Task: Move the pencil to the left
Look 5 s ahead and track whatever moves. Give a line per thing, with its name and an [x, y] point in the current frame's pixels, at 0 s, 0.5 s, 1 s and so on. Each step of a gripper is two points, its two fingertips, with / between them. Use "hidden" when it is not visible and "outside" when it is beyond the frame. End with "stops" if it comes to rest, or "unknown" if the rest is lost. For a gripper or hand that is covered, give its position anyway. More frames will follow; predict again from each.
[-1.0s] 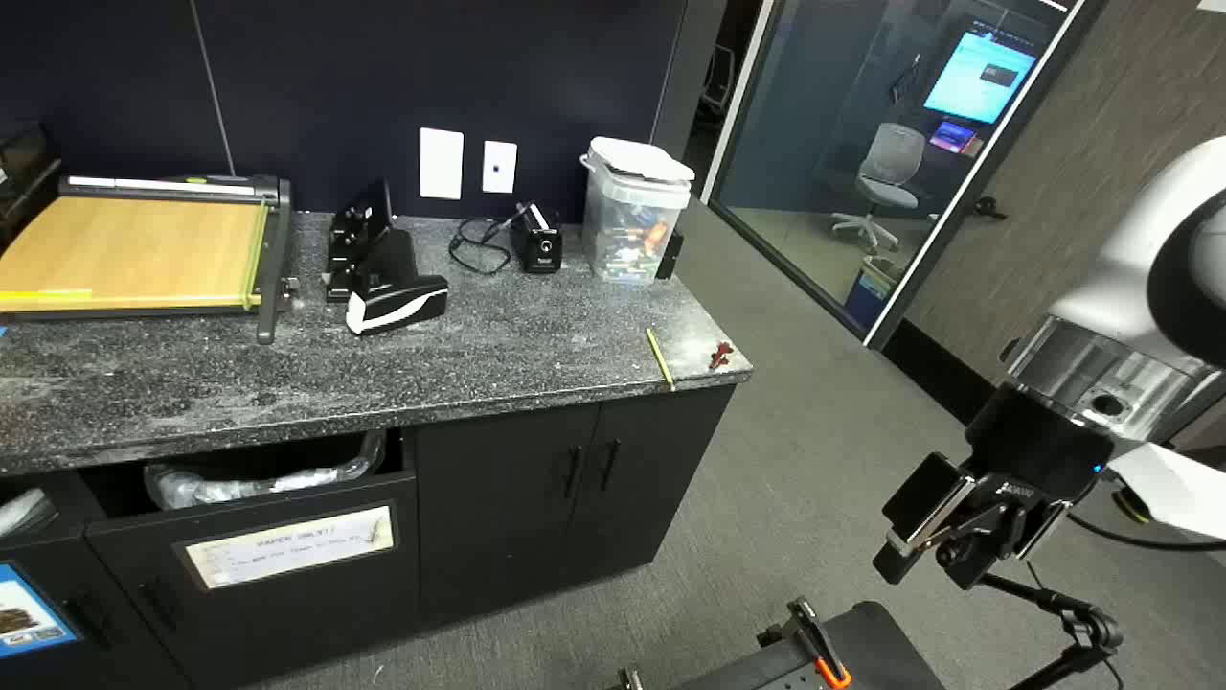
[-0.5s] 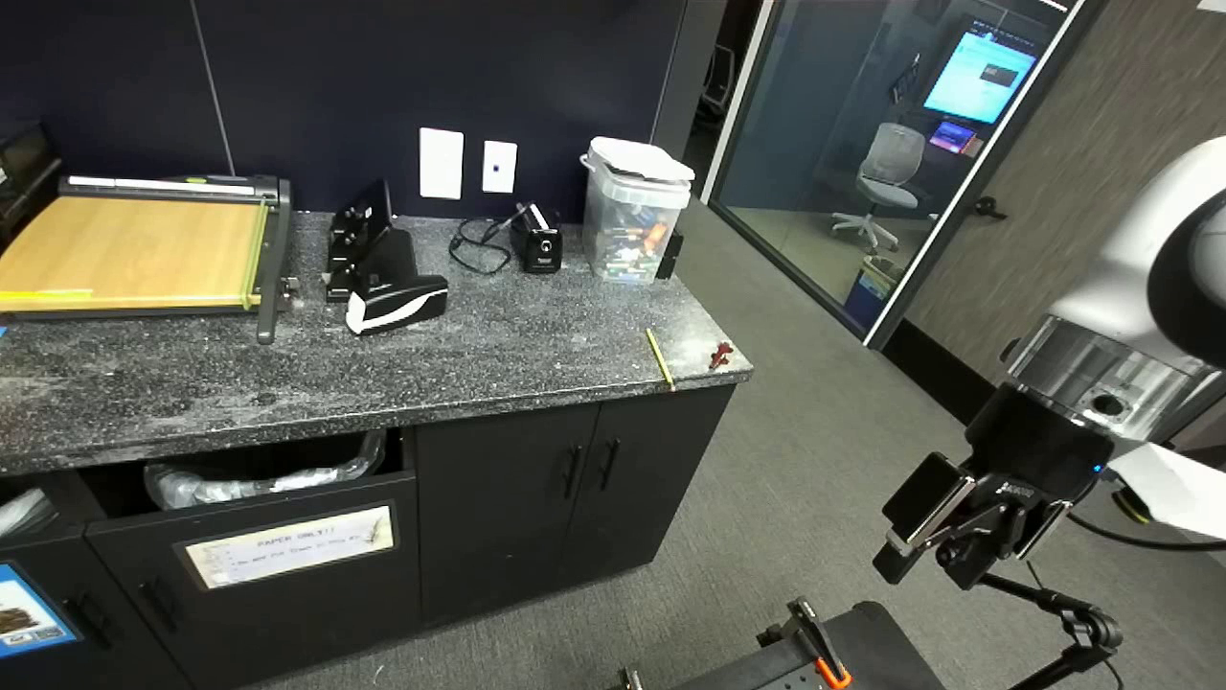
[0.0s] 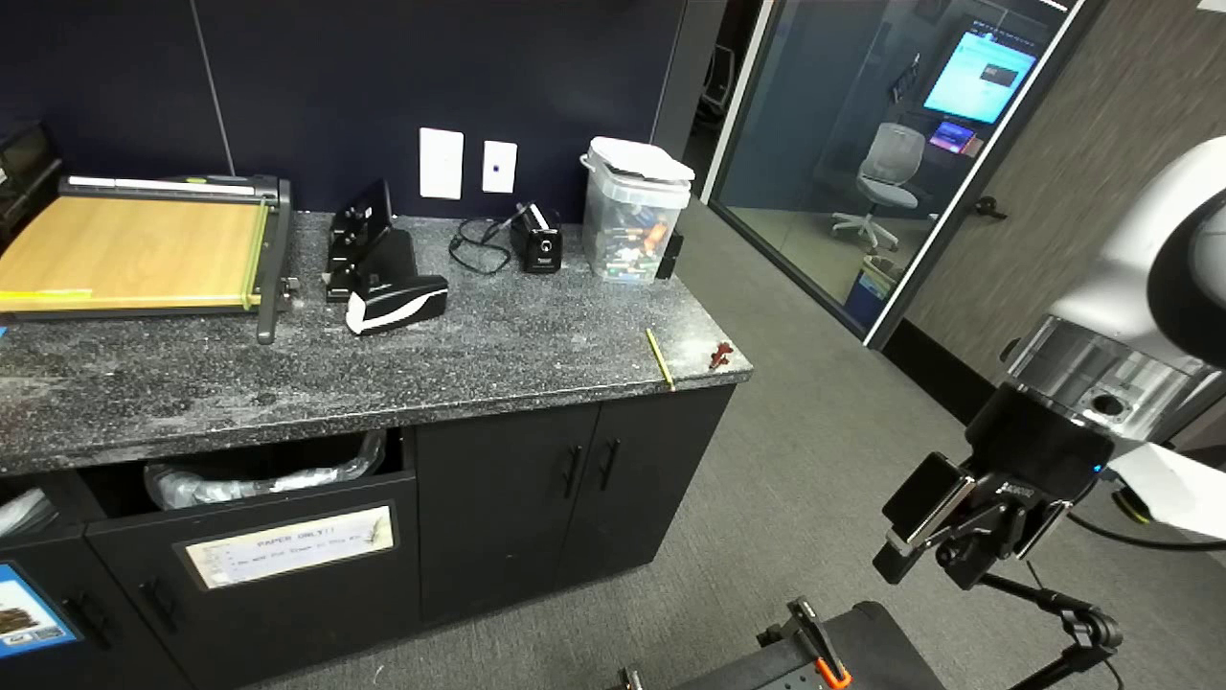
gripper: [957, 579]/[890, 574] [914, 476]/[845, 453] [848, 323]/[781, 291] [783, 279]/[724, 251] [739, 281]/[688, 257] [715, 301]/[669, 279] [711, 319]/[668, 300] [706, 341]/[665, 323] [695, 360]/[654, 343] [688, 369]/[649, 352] [676, 368]/[659, 361]

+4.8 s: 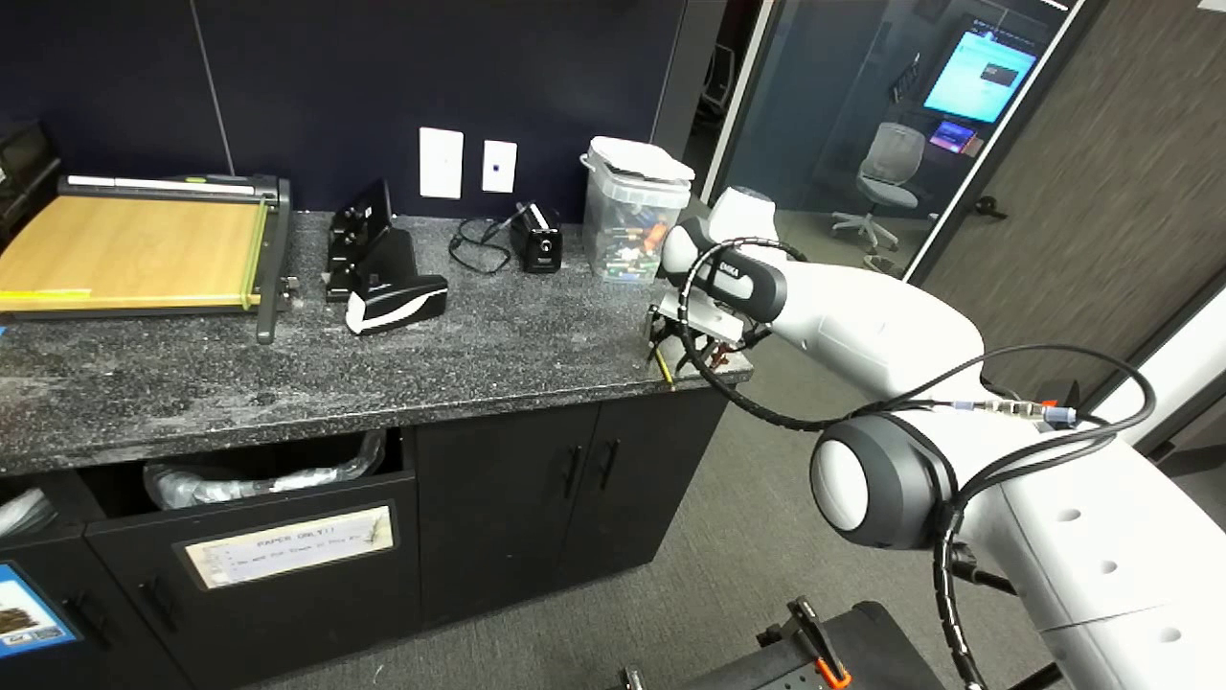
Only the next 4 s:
yellow pencil: [661, 358] [666, 355] [634, 345] [599, 335] [585, 346] [580, 359] [588, 363] [596, 367] [601, 370]
gripper: [681, 369]/[655, 358] [668, 364]/[663, 361] [662, 364]/[658, 362] [608, 340]/[604, 338] [575, 348]/[570, 347] [586, 366]/[581, 364] [591, 367]/[587, 366] [609, 368]/[580, 358] [641, 352]/[593, 333]

